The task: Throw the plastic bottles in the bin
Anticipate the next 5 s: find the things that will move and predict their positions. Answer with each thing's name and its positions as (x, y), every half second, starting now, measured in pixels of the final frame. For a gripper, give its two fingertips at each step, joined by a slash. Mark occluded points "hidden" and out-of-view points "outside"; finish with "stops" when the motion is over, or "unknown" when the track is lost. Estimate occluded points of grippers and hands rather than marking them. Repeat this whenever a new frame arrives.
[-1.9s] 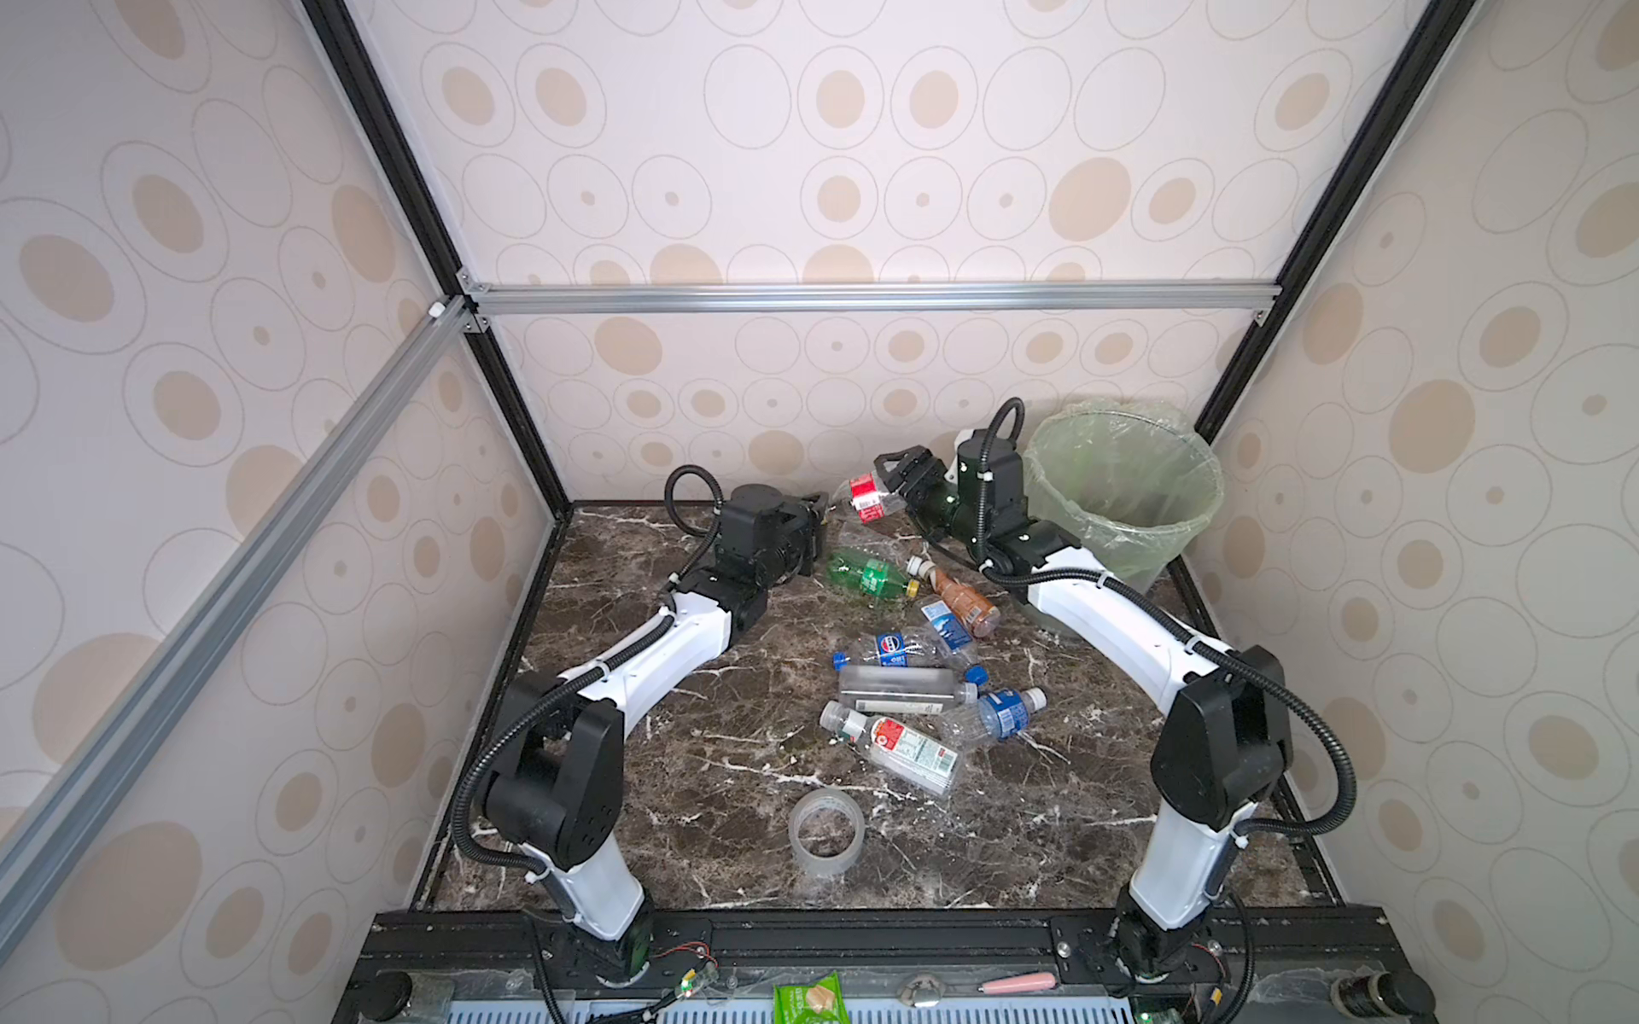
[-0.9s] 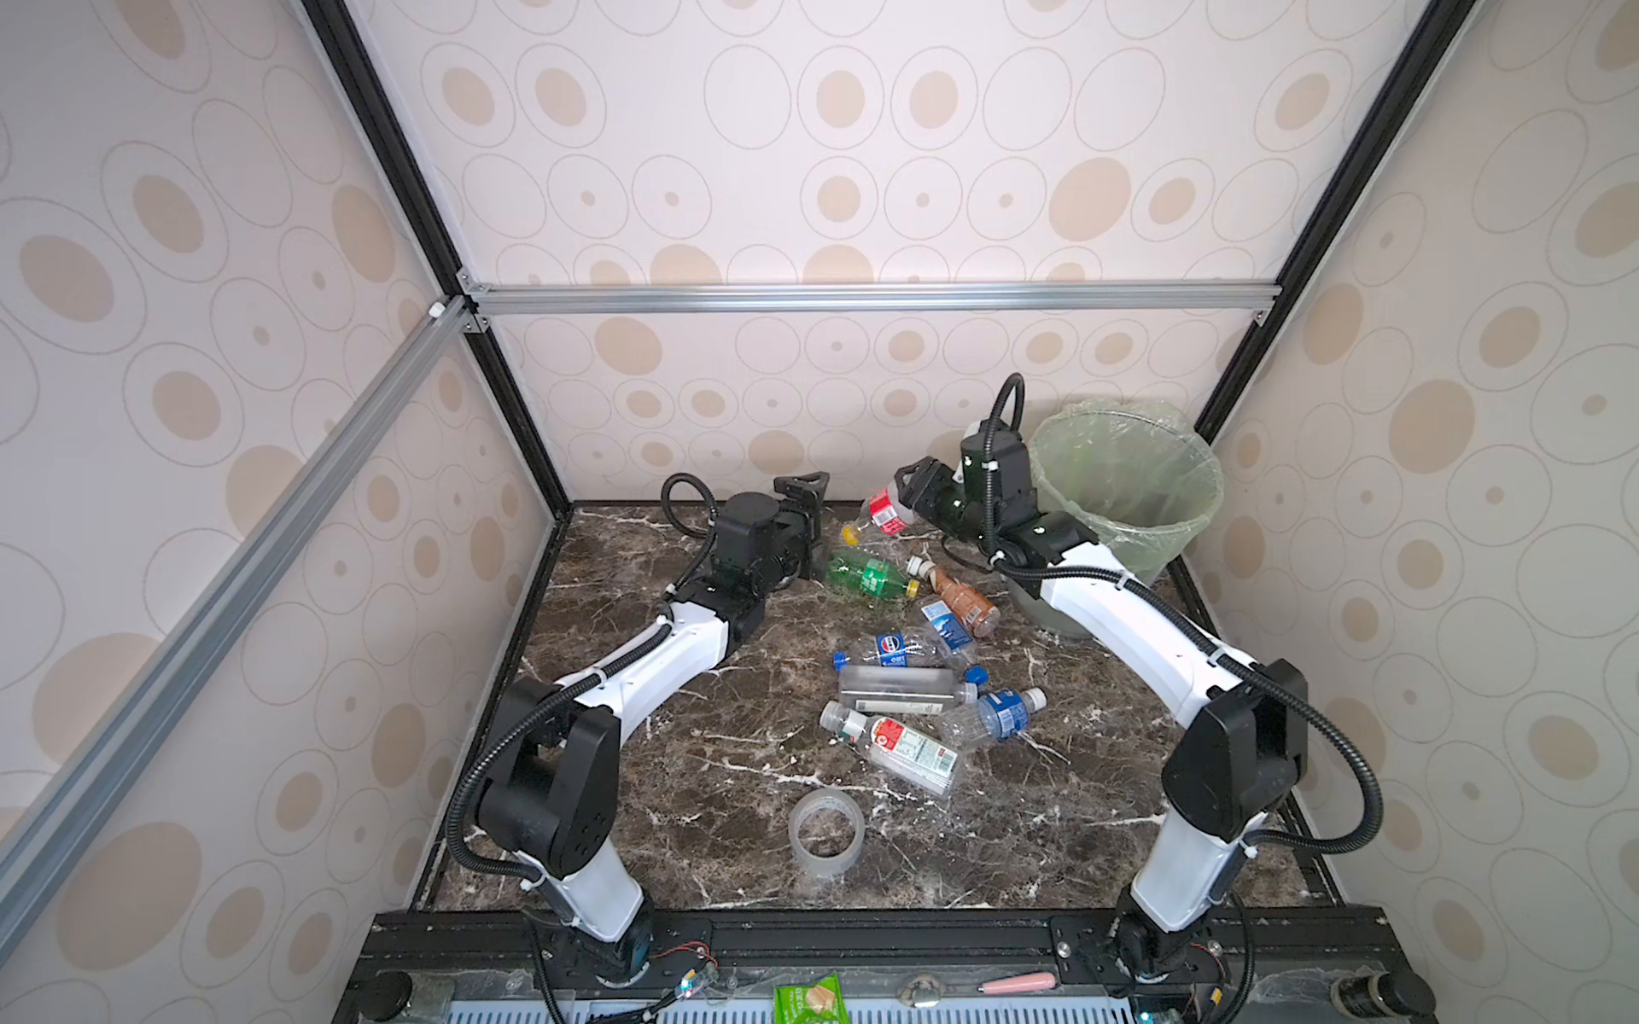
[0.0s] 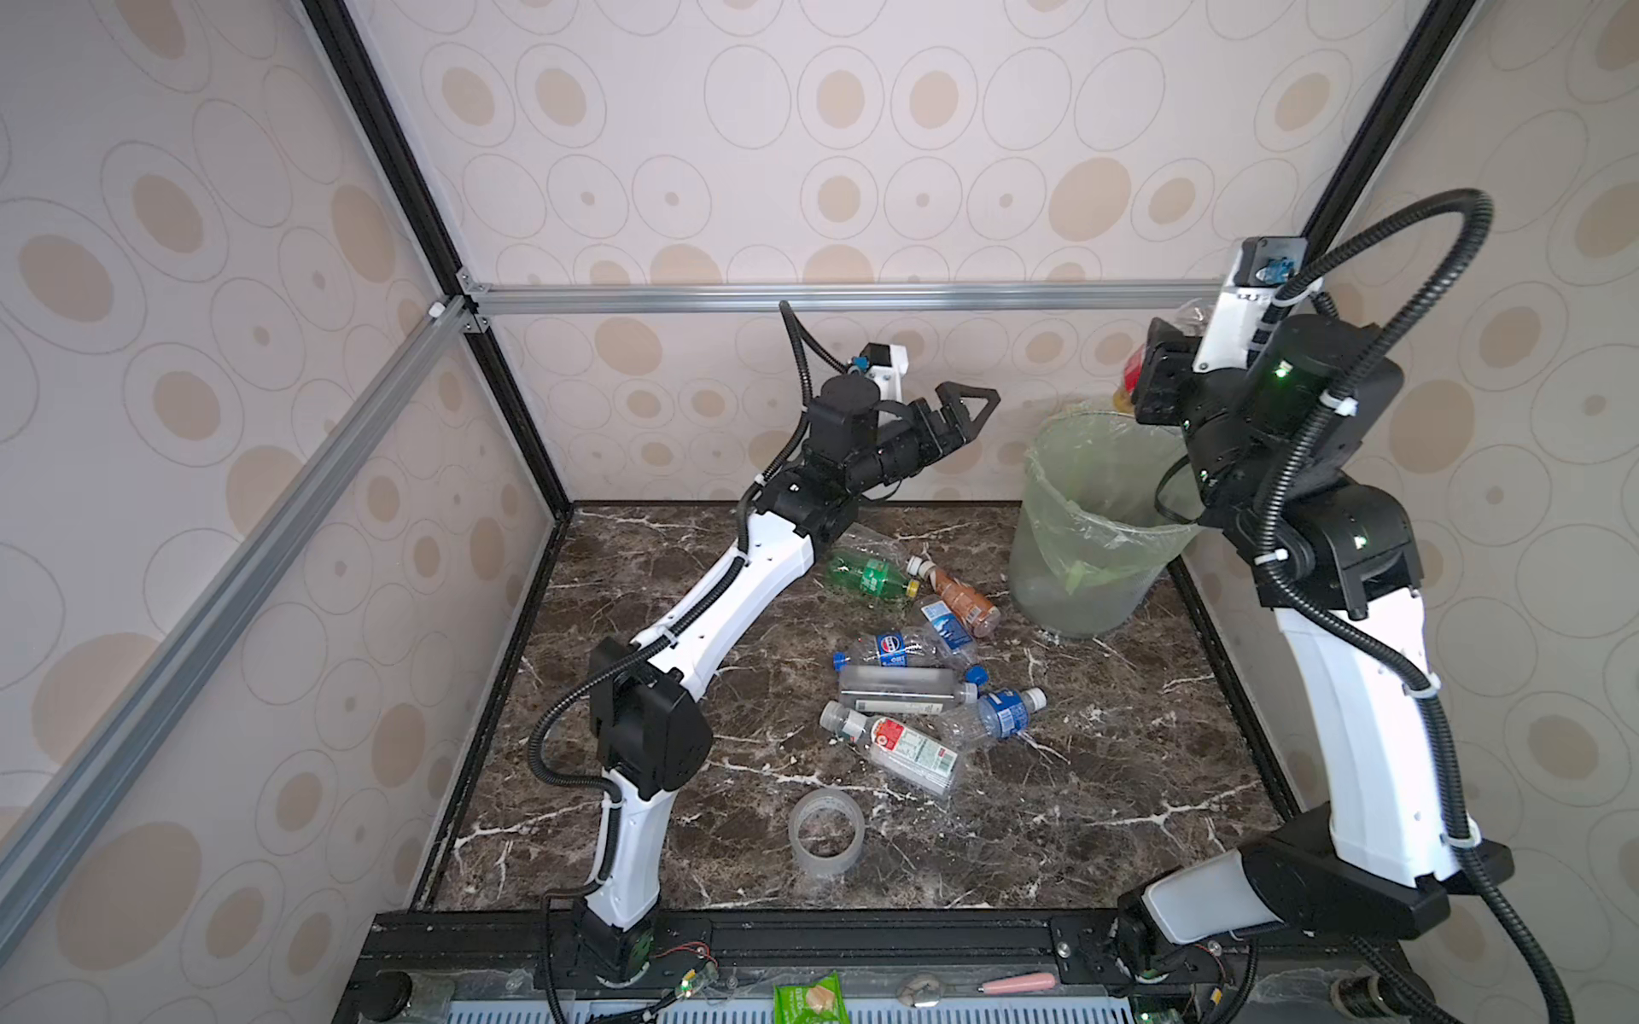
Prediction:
red-label bottle with yellow cap: (1140, 374) (1155, 486) hidden hidden hidden hidden hidden hidden hidden hidden hidden
robot's left gripper: (952, 428)/(997, 399) (963, 436)/(1020, 430) (958, 438)/(1019, 437) (936, 451)/(1001, 453) (850, 530)/(917, 532) (794, 657)/(855, 647) (789, 716)/(842, 692) (780, 704)/(828, 676) (779, 712)/(824, 682) (771, 712)/(814, 681) (767, 710)/(810, 678)
robot's right gripper: (1167, 324)/(1233, 326) (1154, 402)/(1241, 411) (1166, 380)/(1259, 395) (1143, 390)/(1233, 401) (980, 493)/(1055, 479) (933, 607)/(996, 585) (899, 686)/(954, 651) (889, 741)/(928, 709) (883, 761)/(918, 729) (875, 755)/(904, 726) (873, 749)/(899, 723)

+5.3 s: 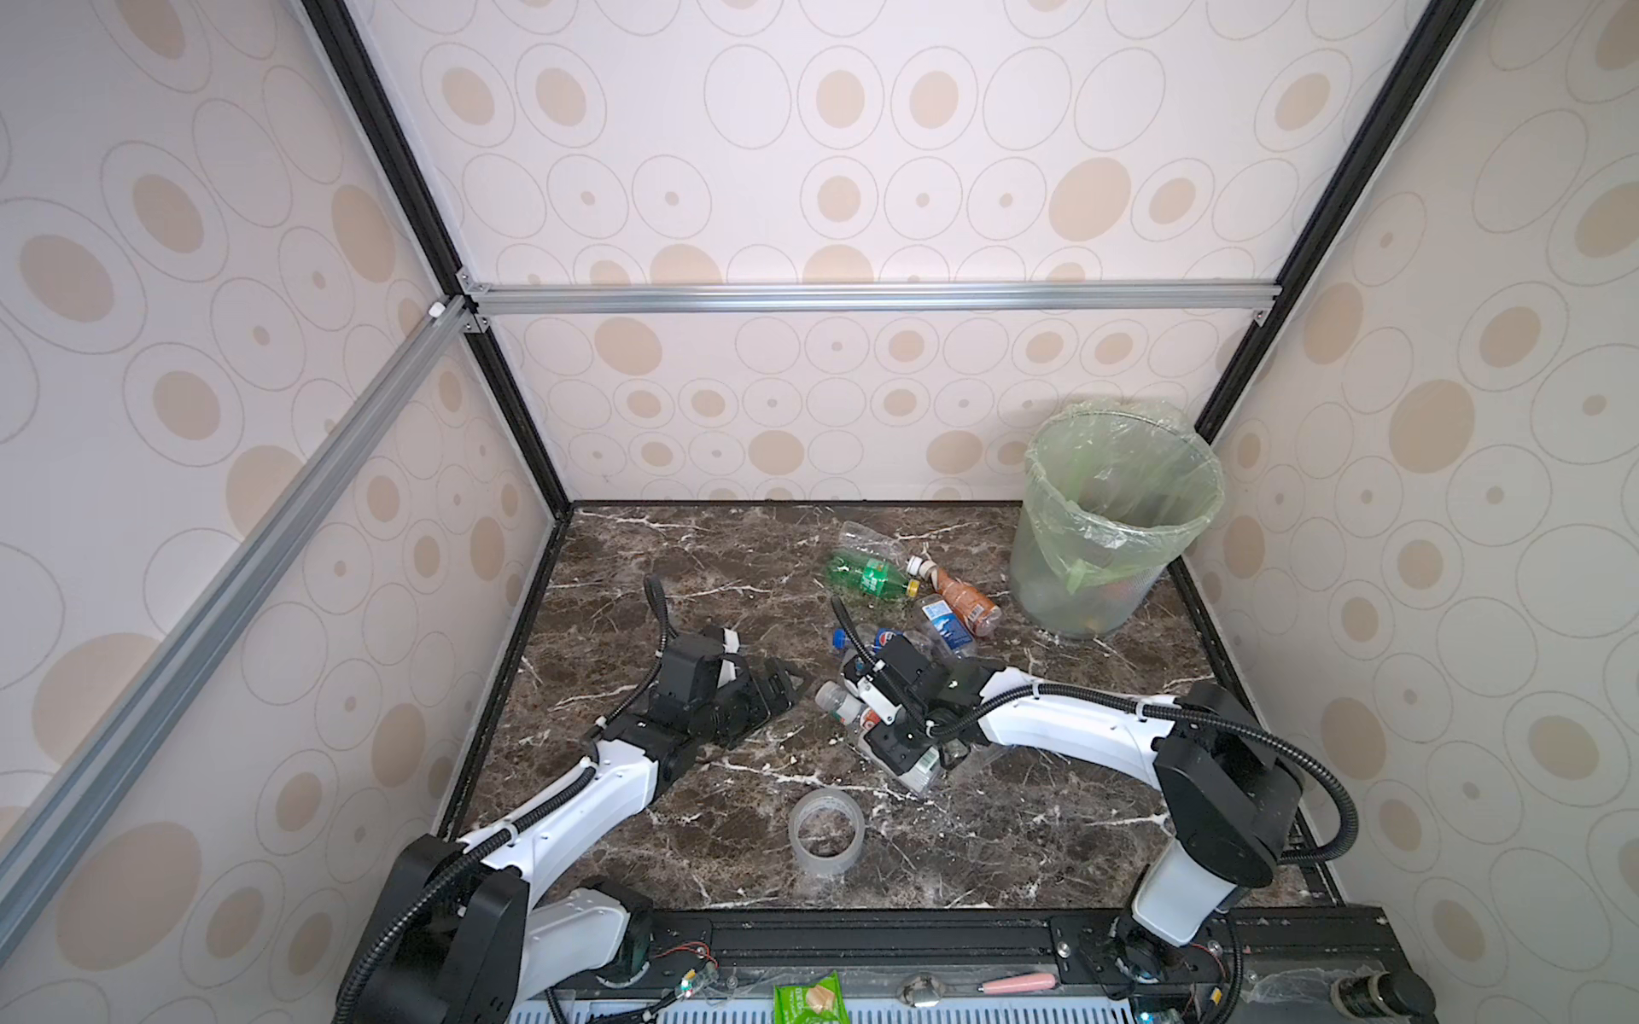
clear bottle with white and red label: (884, 737) (881, 737) (878, 736) (865, 708) (889, 611) (981, 449) (1073, 287) hidden hidden hidden hidden
robot's left gripper: (766, 711)/(808, 679) (764, 714)/(807, 682) (764, 714)/(806, 681) (759, 703)/(801, 671) (761, 632)/(801, 603) (828, 477)/(875, 461) (937, 390)/(992, 385) (934, 412)/(989, 406) (924, 430)/(980, 425) (901, 456)/(961, 450) (835, 566)/(896, 560)
robot's right gripper: (872, 750)/(897, 724) (864, 765)/(898, 729) (865, 758)/(890, 731) (857, 742)/(880, 718) (843, 637)/(870, 615) (948, 429)/(987, 415) (1056, 332)/(1111, 313) (1143, 365)/(1219, 361) (1143, 365)/(1235, 367) (1098, 383)/(1185, 382) (965, 498)/(1035, 479)

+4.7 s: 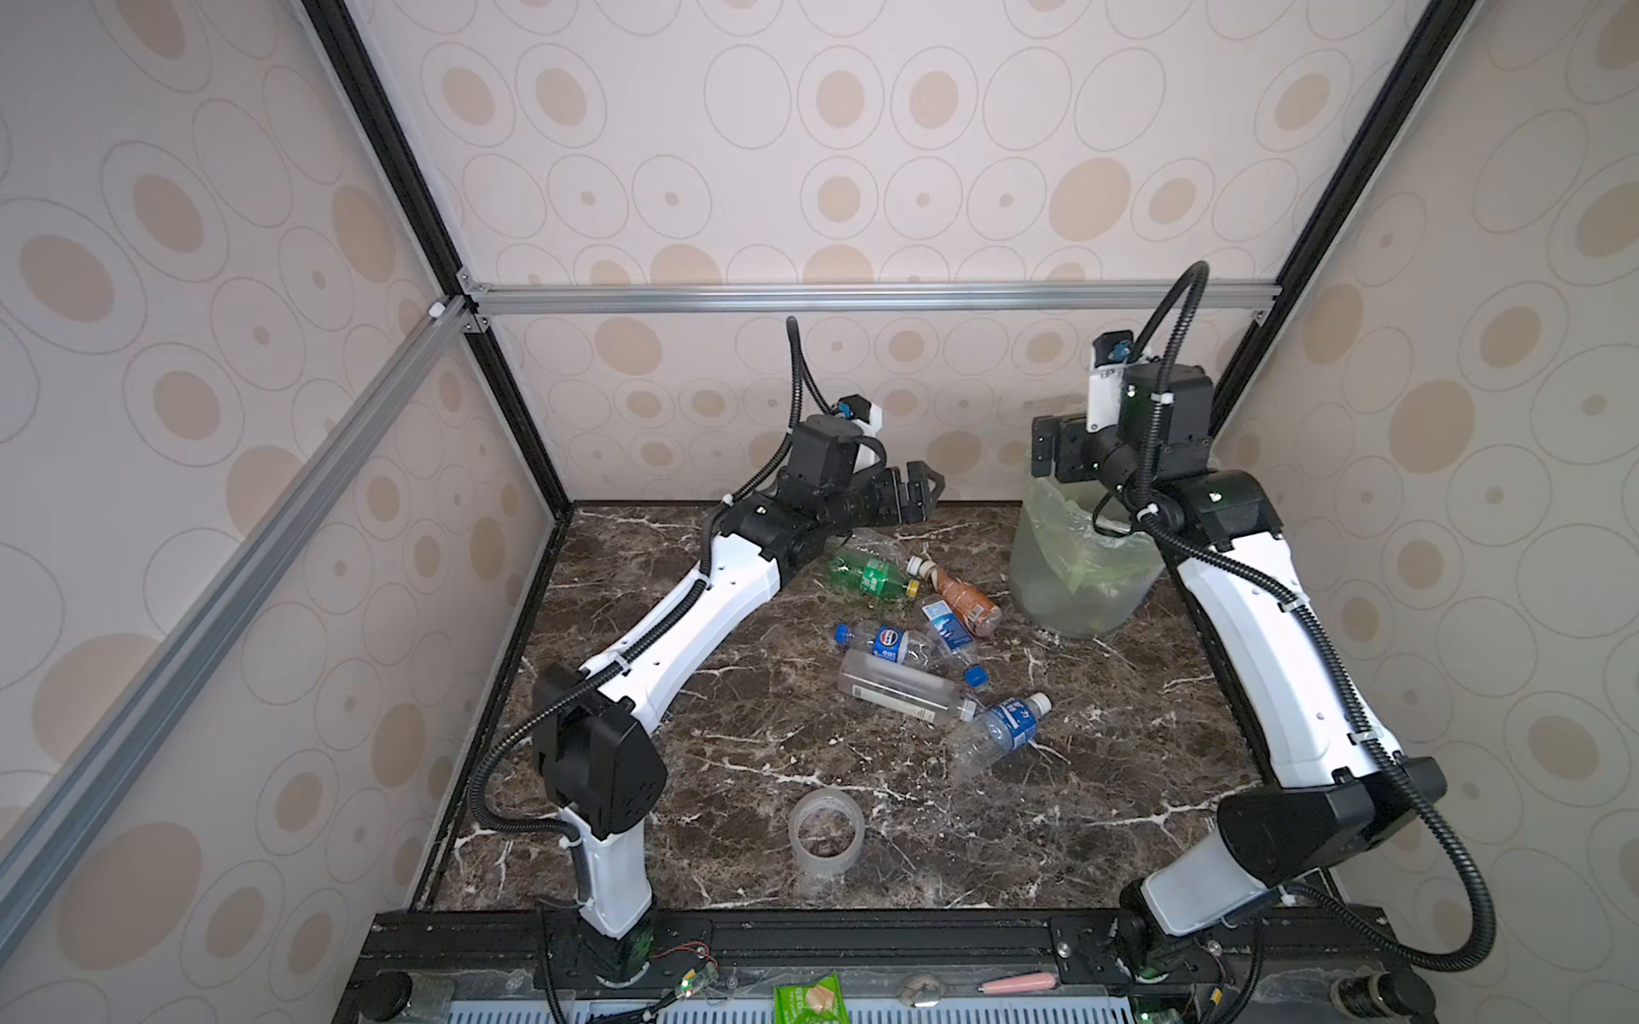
blue-label bottle with white cap: (999, 730) (999, 730) (999, 730) (999, 730) (1001, 731) (1014, 731) (1037, 724) (1037, 714) (1045, 722) (1032, 660) (1009, 568)
robot's left gripper: (879, 490)/(942, 485) (813, 589)/(875, 581) (814, 612)/(874, 603) (823, 617)/(882, 609) (825, 619)/(884, 611) (824, 623)/(883, 615) (825, 624)/(884, 615) (830, 624)/(888, 616) (853, 623)/(910, 619) (858, 610)/(915, 608) (861, 584)/(919, 588)
robot's right gripper: (1039, 423)/(1119, 414) (964, 549)/(1032, 535) (996, 663)/(1063, 669) (991, 714)/(1051, 737) (977, 707)/(1034, 733) (1001, 716)/(1042, 738) (1020, 707)/(1056, 727) (1018, 701)/(1050, 720) (1027, 711)/(1057, 728) (1016, 655)/(1046, 666) (991, 569)/(1021, 575)

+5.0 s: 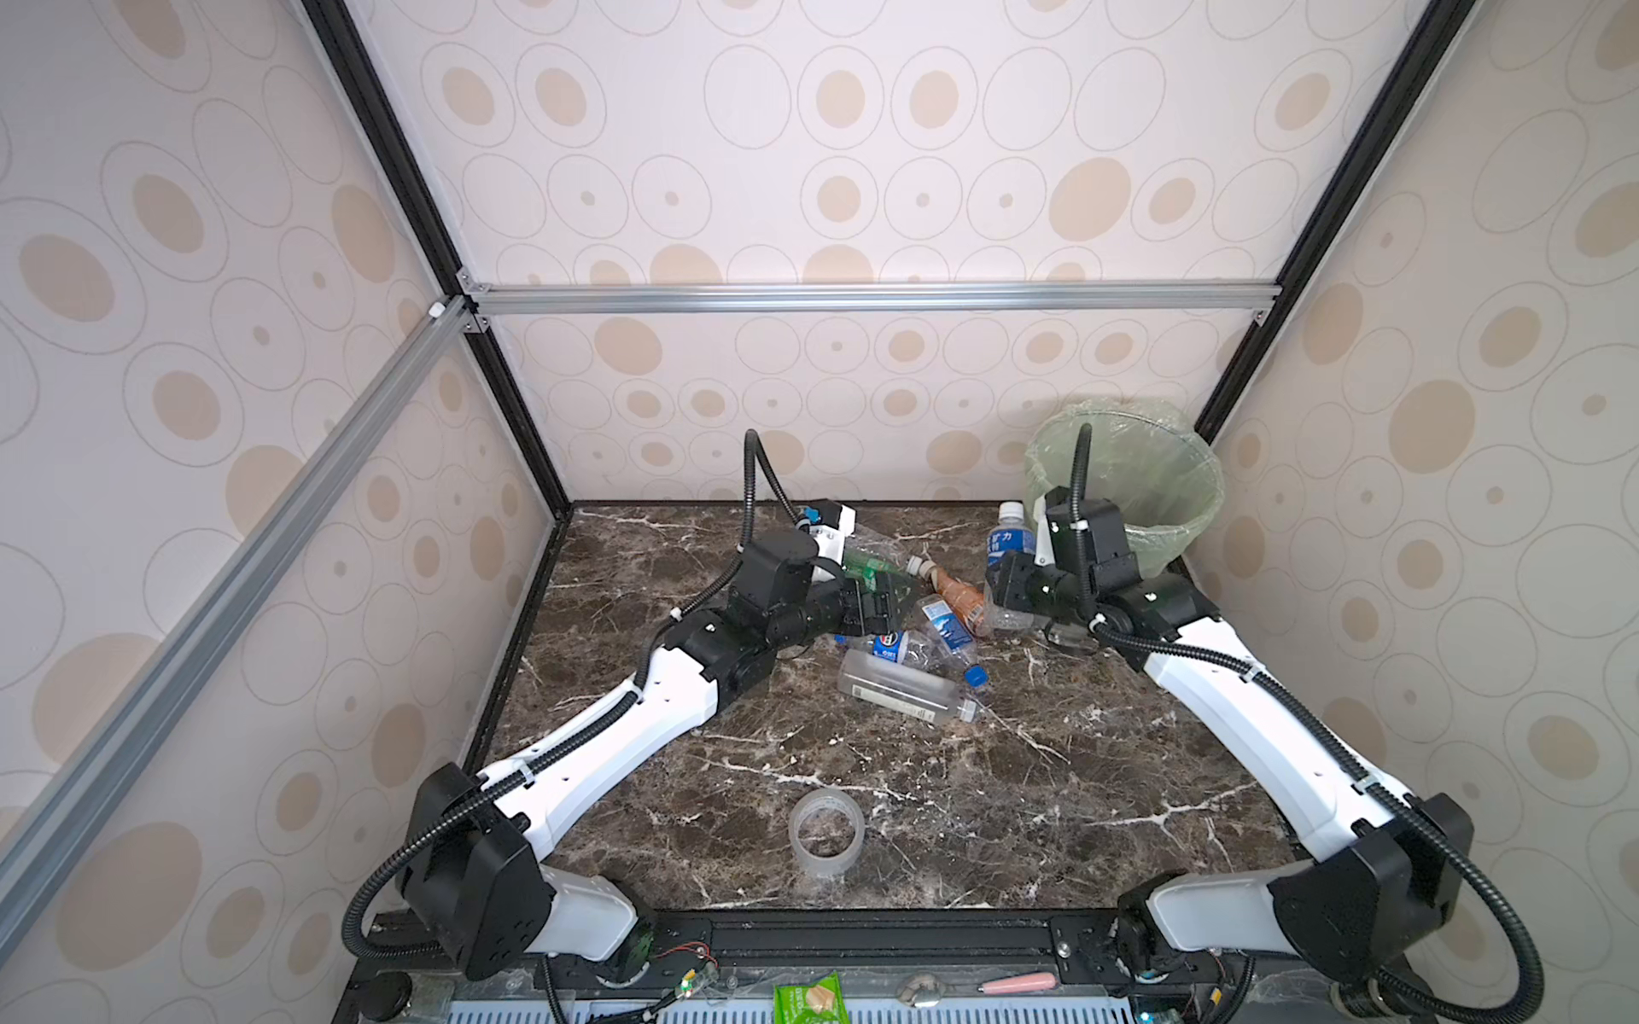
blue-label bottle with white cap: (1009, 568) (1030, 405) (1118, 382) (1135, 487) (1106, 507) stops
clear square bottle: (907, 686) (907, 686) (907, 686) (907, 686) (907, 686) (907, 686) (907, 686) (907, 686) (905, 686) (894, 684) (856, 675)
robot's left gripper: (861, 585)/(919, 588) (899, 487)/(961, 495) (932, 433)/(995, 446) (926, 453)/(990, 468) (918, 466)/(982, 480) (871, 525)/(936, 534) (779, 621)/(841, 611) (776, 626)/(834, 608) (769, 630)/(824, 610) (764, 631)/(819, 609) (735, 648)/(782, 616)
robot's right gripper: (991, 570)/(1021, 575) (1011, 409)/(1047, 409) (1112, 306)/(1163, 301) (1116, 418)/(1197, 425) (1132, 381)/(1219, 393) (1017, 467)/(1094, 461) (934, 634)/(995, 611) (901, 695)/(942, 668) (896, 700)/(930, 673) (887, 702)/(916, 675) (846, 694)/(871, 666)

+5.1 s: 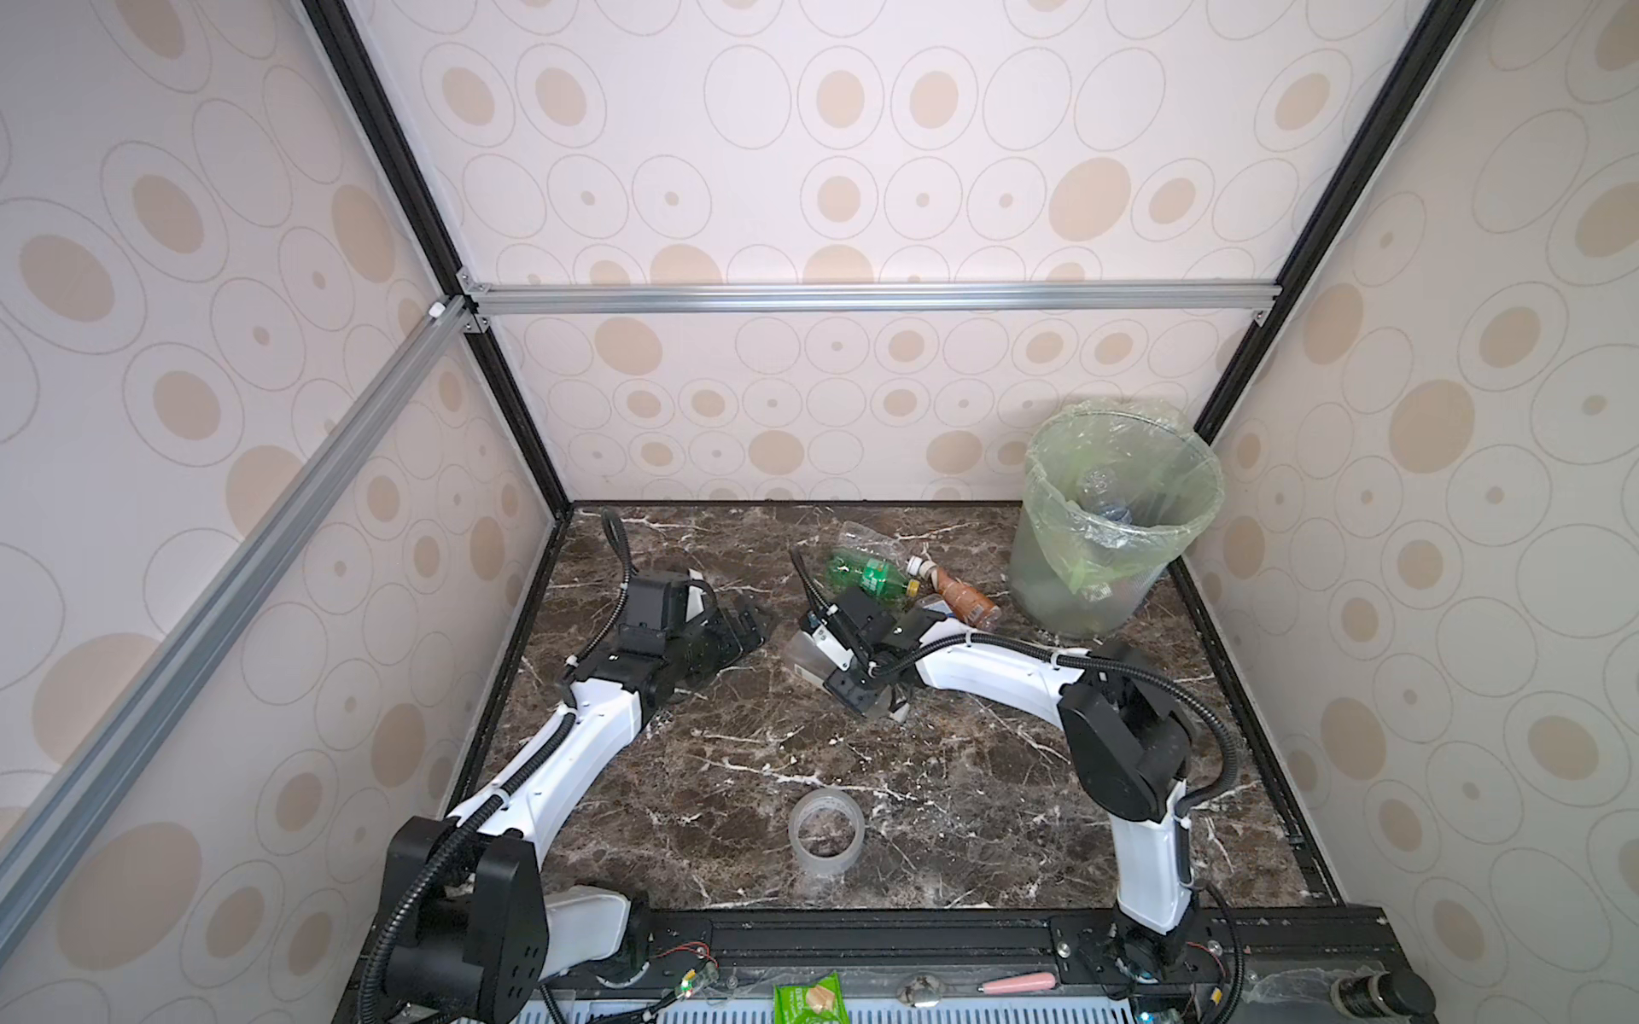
clear square bottle: (848, 673) (832, 671) (835, 671) (835, 671) (835, 673) (833, 676) (835, 645) (850, 560) (855, 529) (852, 518) (876, 517)
robot's left gripper: (730, 653)/(775, 618) (731, 664)/(769, 622) (755, 660)/(795, 616) (783, 683)/(822, 634) (788, 682)/(824, 637) (798, 672)/(819, 645) (798, 634)/(820, 610) (817, 529)/(842, 512) (827, 509)/(852, 496) (823, 492)/(850, 478) (796, 498)/(847, 471)
robot's right gripper: (835, 690)/(859, 661) (817, 678)/(855, 634) (880, 631)/(933, 590) (894, 640)/(949, 601) (901, 638)/(958, 600) (905, 635)/(962, 598) (885, 631)/(940, 597) (862, 588)/(914, 559) (847, 554)/(889, 532) (835, 548)/(862, 531) (858, 543)/(883, 532)

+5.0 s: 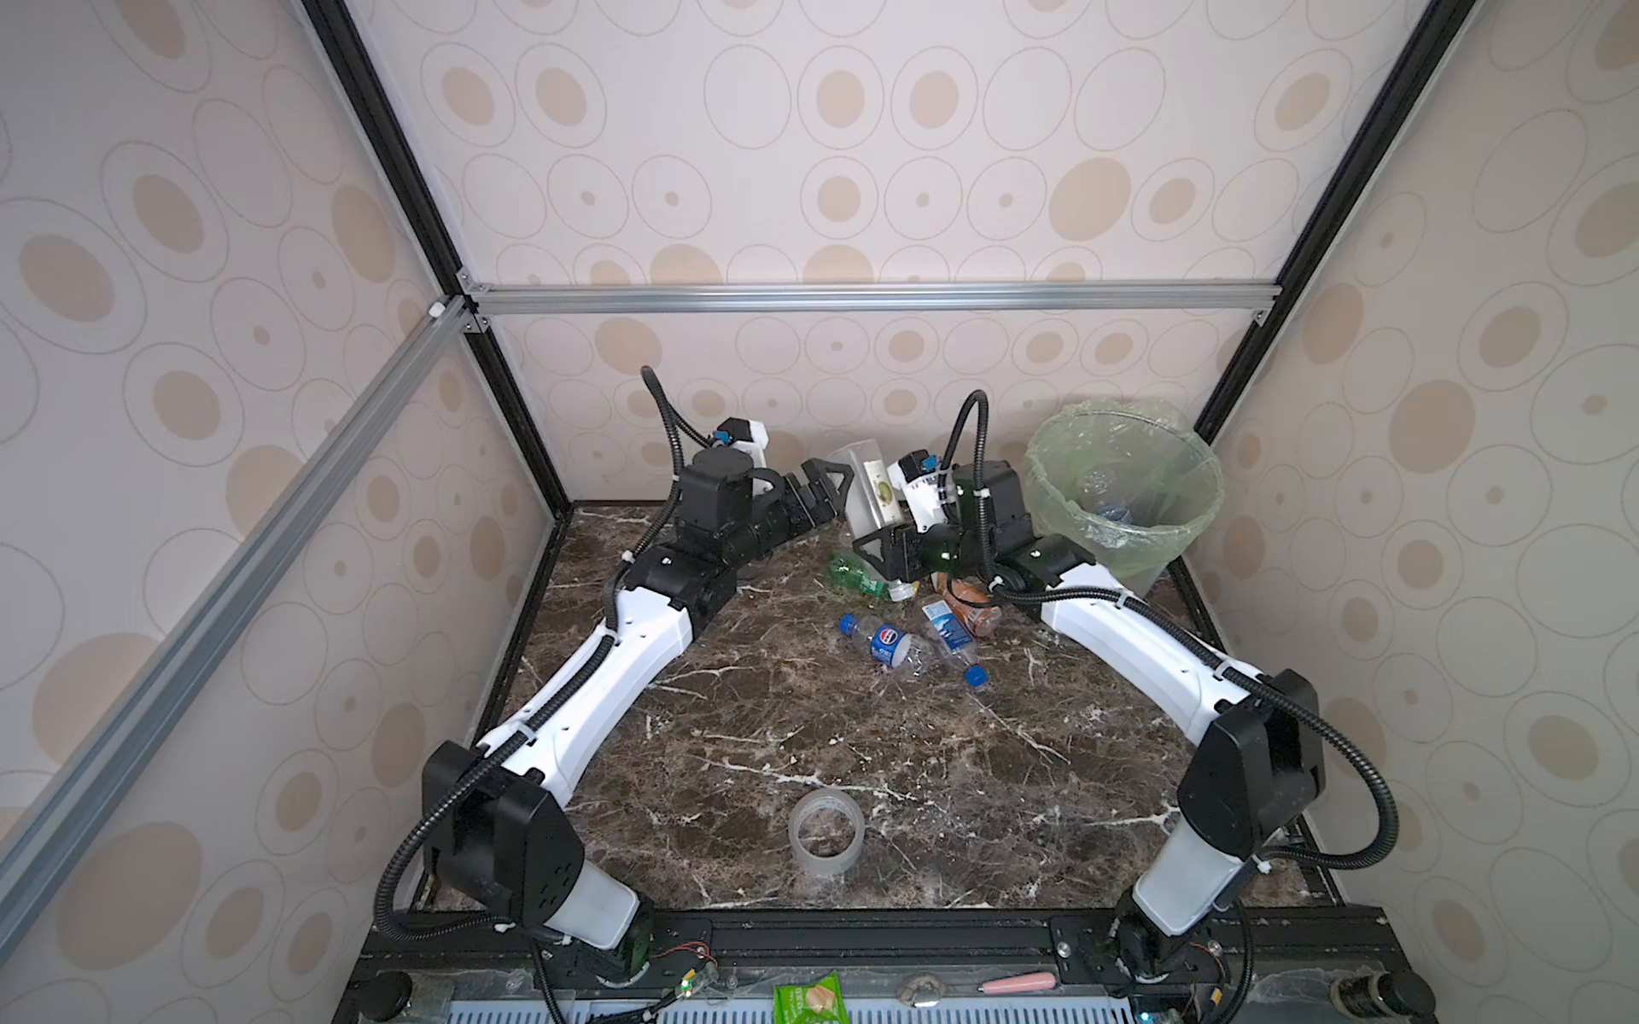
clear square bottle: (876, 517) (983, 430) (1114, 323) (1099, 472) hidden hidden hidden hidden hidden hidden hidden
robot's left gripper: (797, 498)/(847, 471) (831, 453)/(886, 440) (904, 419)/(965, 424) (902, 423)/(965, 430) (898, 442)/(960, 448) (857, 471)/(924, 470) (788, 573)/(847, 554) (772, 629)/(819, 596) (768, 631)/(811, 595) (761, 639)/(802, 602) (771, 630)/(820, 601)
robot's right gripper: (857, 543)/(882, 532) (953, 453)/(986, 442) (1077, 359)/(1132, 339) (1112, 403)/(1193, 396) (1152, 382)/(1244, 383) (1076, 404)/(1159, 396) (948, 544)/(1011, 525) (878, 629)/(929, 605) (873, 648)/(922, 627) (847, 667)/(887, 646) (858, 643)/(909, 619)

